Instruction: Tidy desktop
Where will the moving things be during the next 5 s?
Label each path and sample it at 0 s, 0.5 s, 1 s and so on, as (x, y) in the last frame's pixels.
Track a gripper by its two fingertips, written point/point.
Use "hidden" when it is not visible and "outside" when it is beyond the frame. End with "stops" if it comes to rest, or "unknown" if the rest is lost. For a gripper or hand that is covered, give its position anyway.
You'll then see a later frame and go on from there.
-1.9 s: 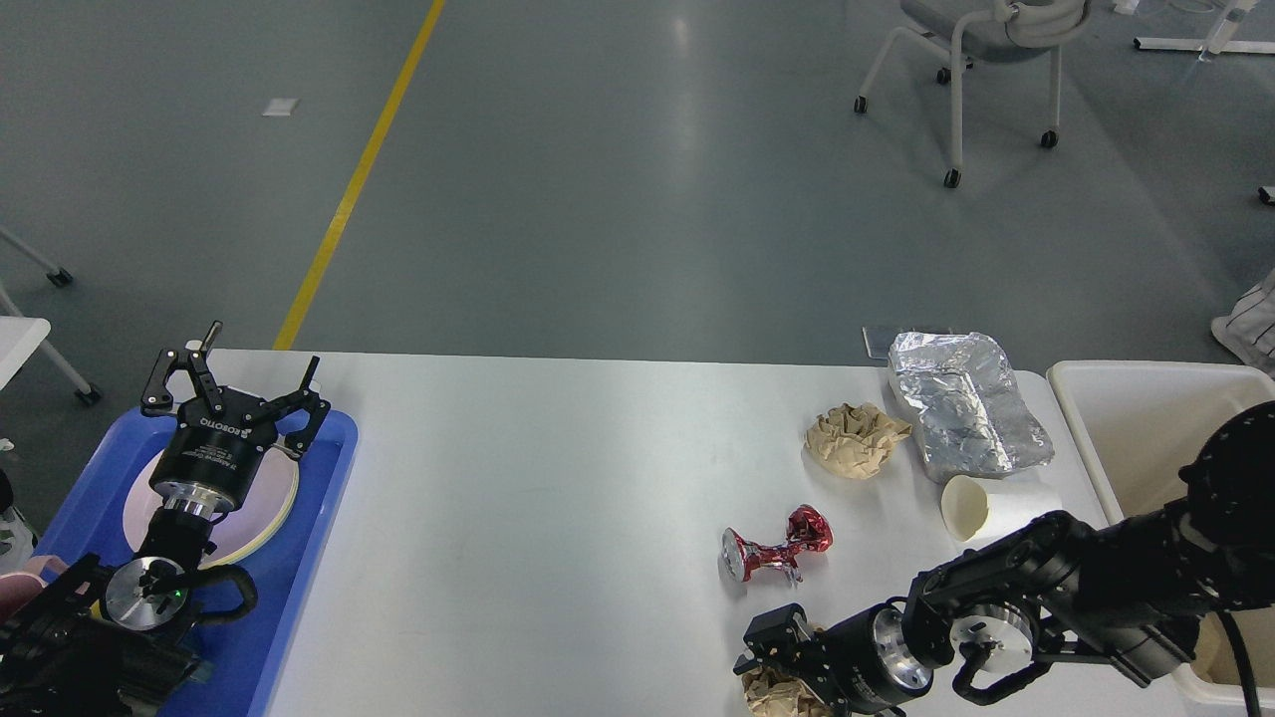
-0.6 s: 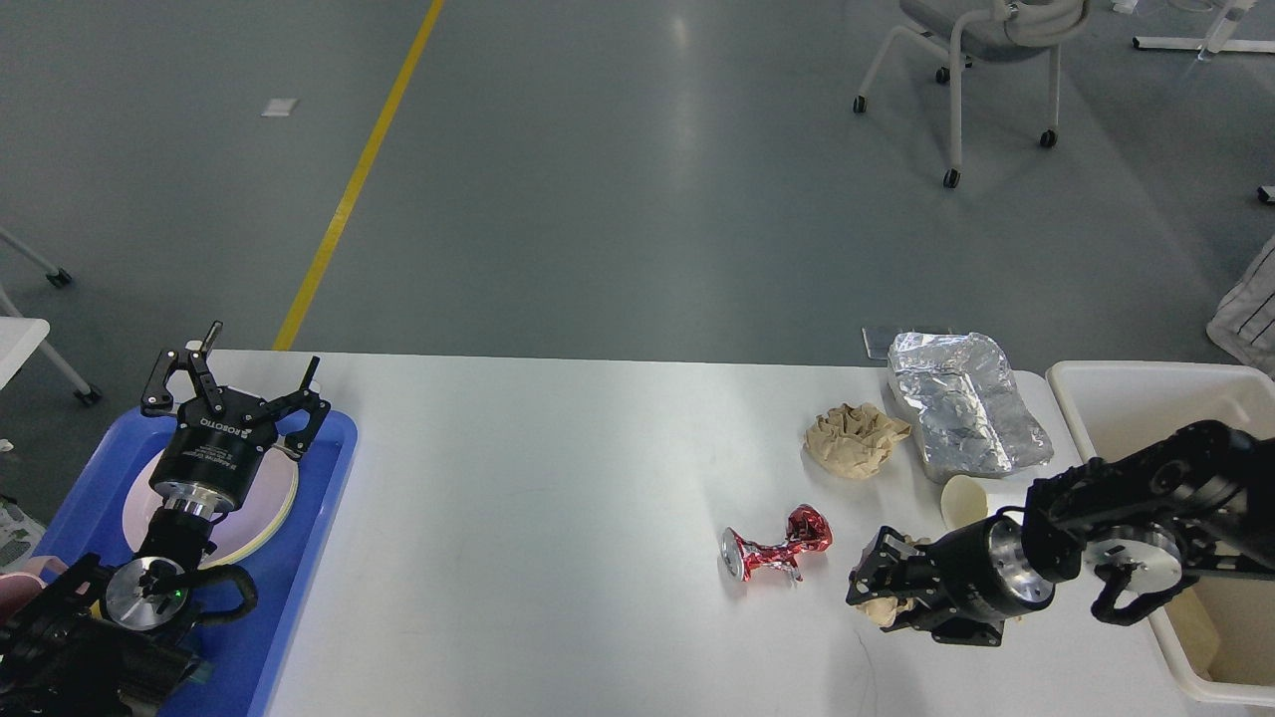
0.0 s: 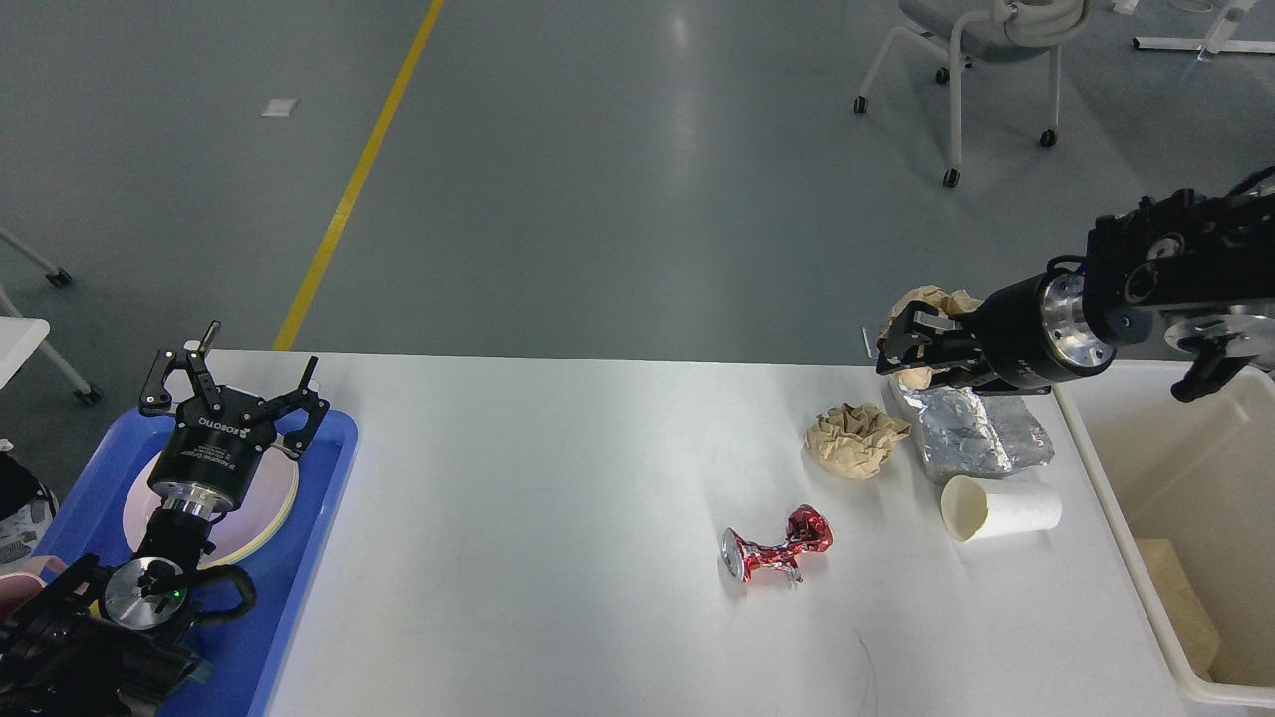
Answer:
crumpled brown paper ball: (930, 333) (1020, 317) hidden hidden (1239, 484) (1189, 542) (1162, 570) stops
robot's right gripper: (889, 368)/(889, 368) (964, 348)/(964, 348) (1198, 390)/(1198, 390) outside (1242, 452)/outside (1236, 424)/outside (1097, 295)/(1149, 356) (860, 425)/(934, 461) (922, 471)/(996, 512) (995, 466)/(1042, 536) (1008, 473)/(1030, 549)

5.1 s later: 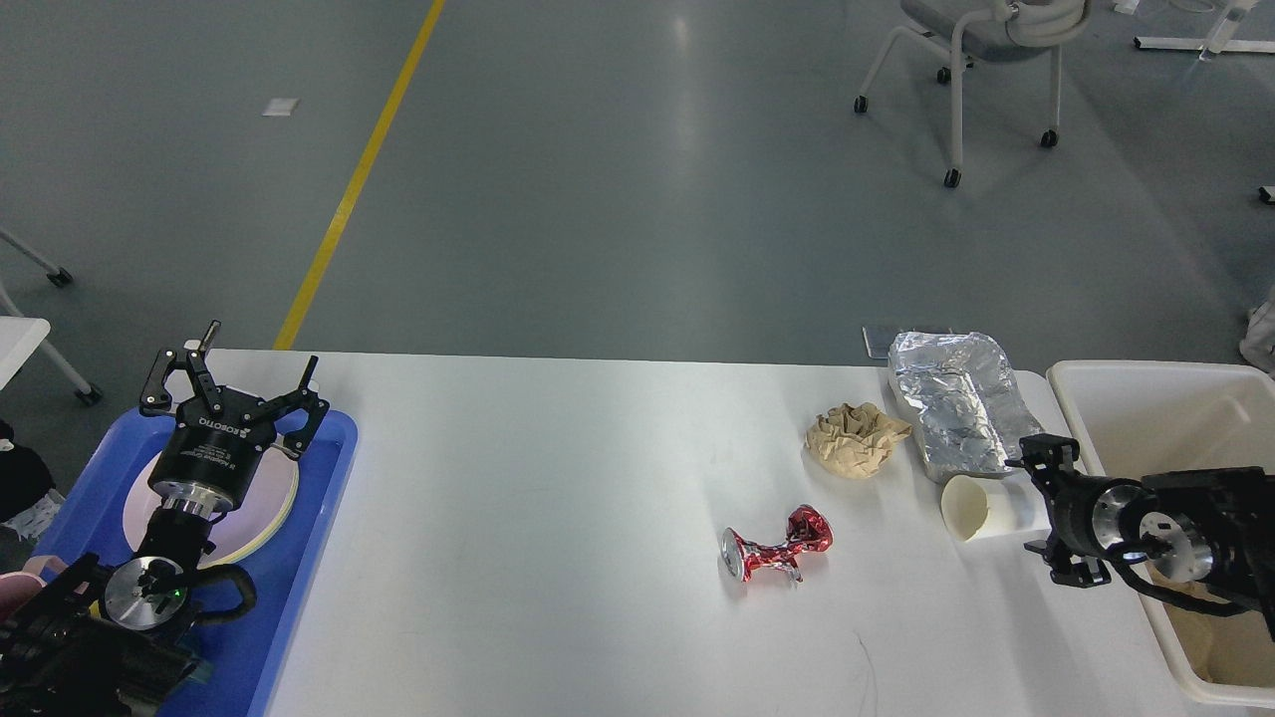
white paper cup: (1000, 508) (999, 509) (998, 512) (1022, 509) (1033, 429) (944, 345) (845, 418) (1063, 387) (1217, 449) (1227, 479) (1227, 486)
robot's right gripper: (1009, 465)/(1028, 540) (1001, 479)/(1015, 537) (1001, 495)/(1006, 519) (1011, 516)/(1011, 516) (1128, 472)/(1128, 472) (901, 351)/(901, 351) (837, 421)/(837, 421) (1052, 379)/(1052, 379) (1248, 462)/(1248, 462) (1244, 476)/(1244, 476) (1196, 465)/outside

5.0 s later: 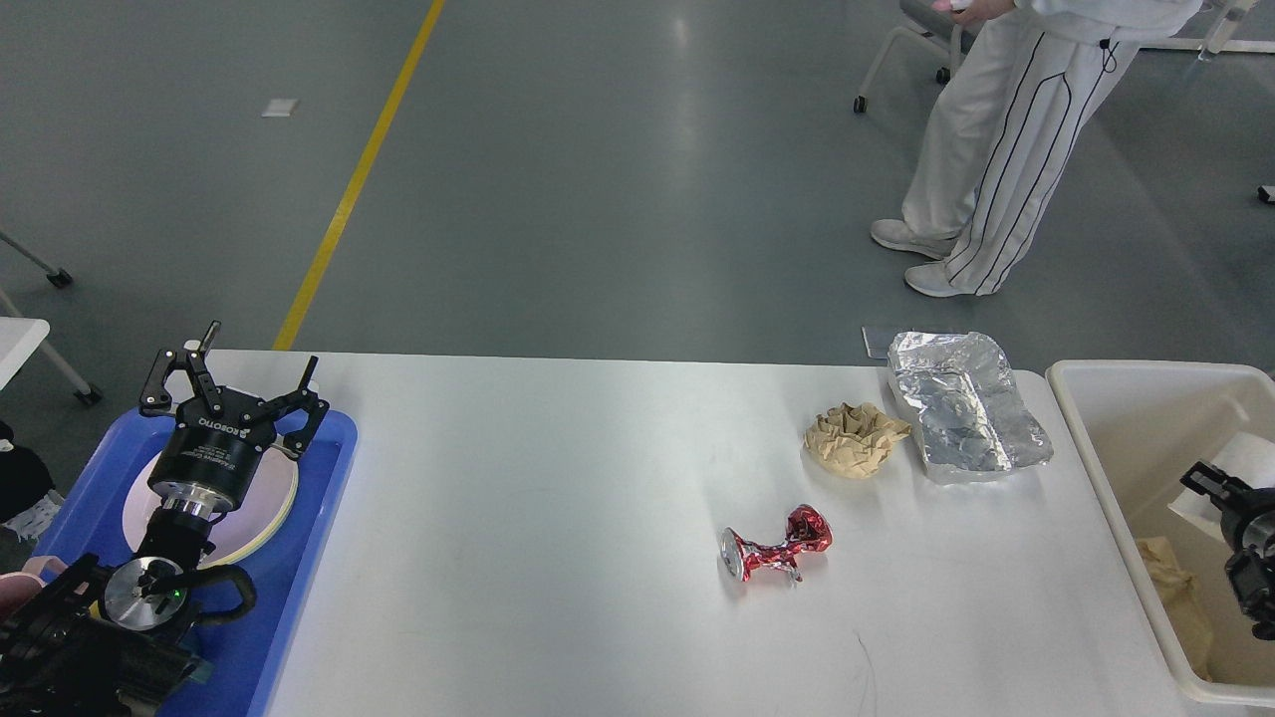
aluminium foil tray: (968, 406) (968, 406) (968, 406) (968, 406) (968, 406) (965, 406) (963, 406) (965, 406) (983, 394) (990, 329) (835, 218)
robot's right gripper: (1197, 464)/outside (1185, 434)/(1263, 483) (1032, 311)/(1091, 361) (834, 341)/(901, 388) (909, 367)/(976, 414) (1010, 427)/(1060, 488) (1007, 438)/(1027, 485) (1015, 469)/(1015, 469) (1031, 472)/(1031, 472) (1070, 391)/(1070, 391) (888, 280)/(888, 280)

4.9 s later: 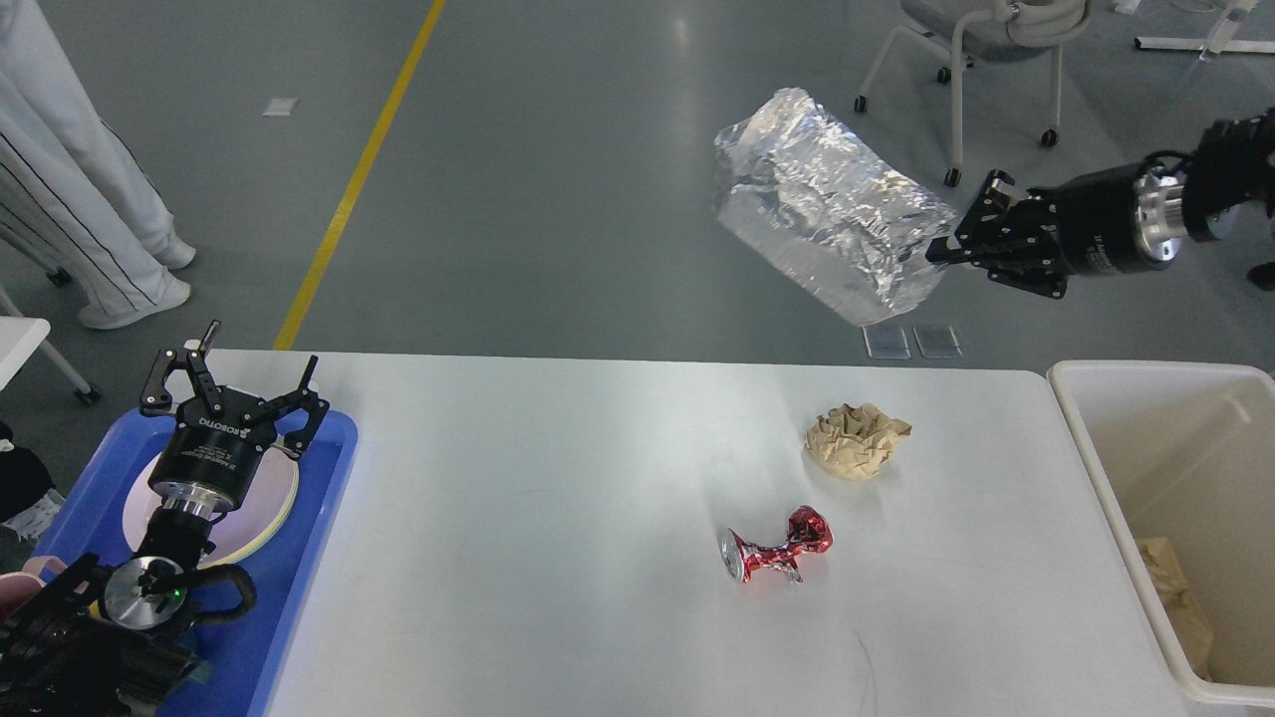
aluminium foil tray: (831, 207) (858, 281) (1039, 312) (1164, 362) (1141, 472) (1146, 526) (1150, 534) (1150, 534) (1150, 534) hidden hidden
robot's right gripper: (931, 254)/(931, 254) (862, 360)/(862, 360) (1198, 334)/(1198, 334) (1263, 437)/(1273, 448) (1224, 412)/outside (1077, 306)/(1127, 365) (856, 381)/(921, 431) (859, 403)/(924, 447) (864, 399)/(916, 448) (876, 451)/(876, 451) (875, 433)/(875, 433)

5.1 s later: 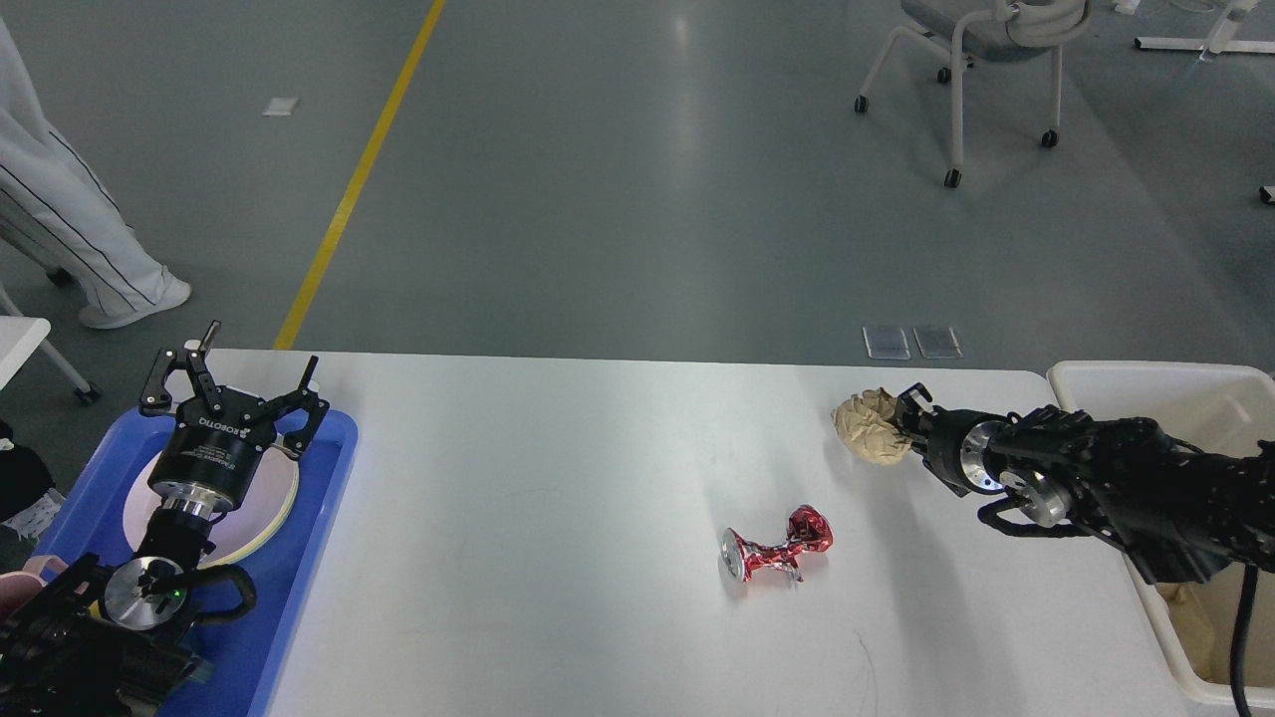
crumpled brown paper ball: (875, 426) (861, 340) (862, 385) (1175, 332) (1257, 379) (1239, 430) hidden hidden hidden hidden hidden
robot's right gripper: (889, 428)/(889, 428) (904, 309)/(904, 309) (869, 373)/(869, 373) (1200, 326)/(1200, 326) outside outside (1264, 364)/outside (1170, 241)/(1204, 310) (894, 276)/(948, 330) (784, 393)/(854, 432) (867, 517)/(934, 567)

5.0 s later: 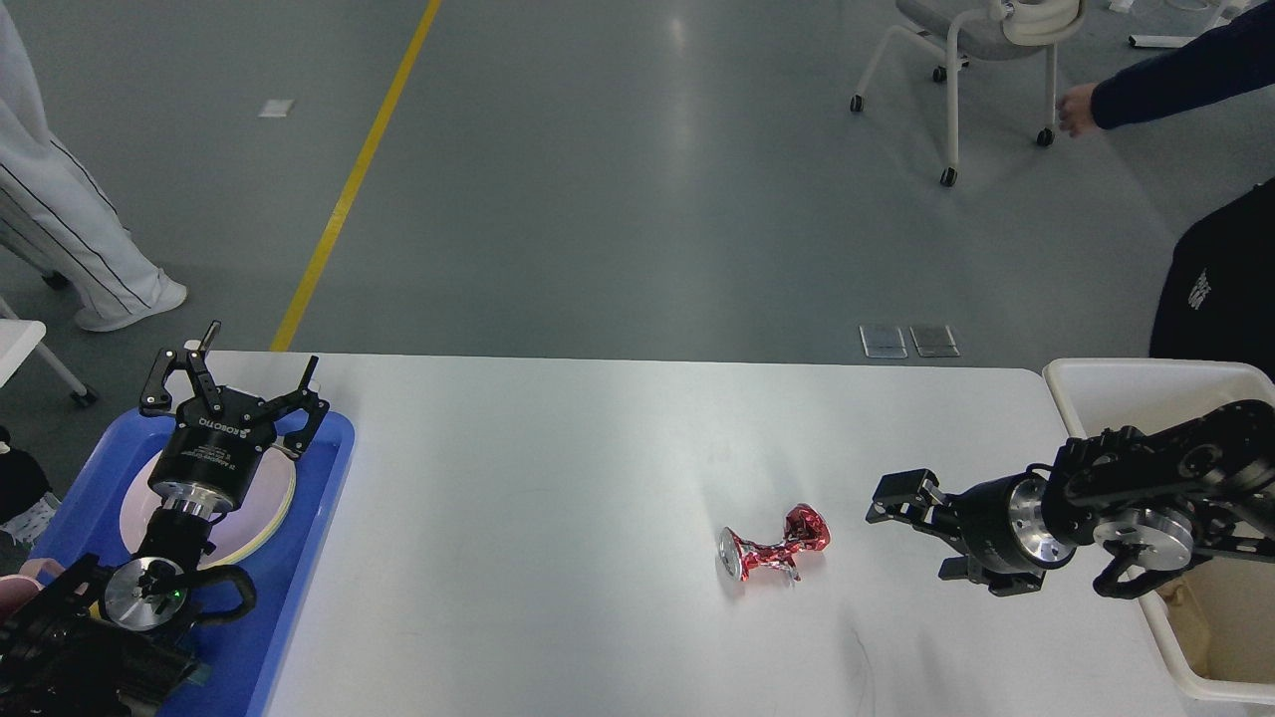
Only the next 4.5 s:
crushed red can: (777, 546) (775, 546) (769, 542) (761, 532) (765, 534) (772, 506) (782, 474) (922, 419) (1082, 376) (1241, 336)
robot's right gripper: (864, 516)/(931, 566) (772, 516)/(828, 568) (757, 527)/(774, 544) (750, 515)/(785, 550) (753, 512)/(787, 549) (761, 532)/(761, 532) (795, 467)/(795, 467) (865, 434)/(865, 434) (955, 418)/(955, 418) (1273, 329)/(1273, 329)

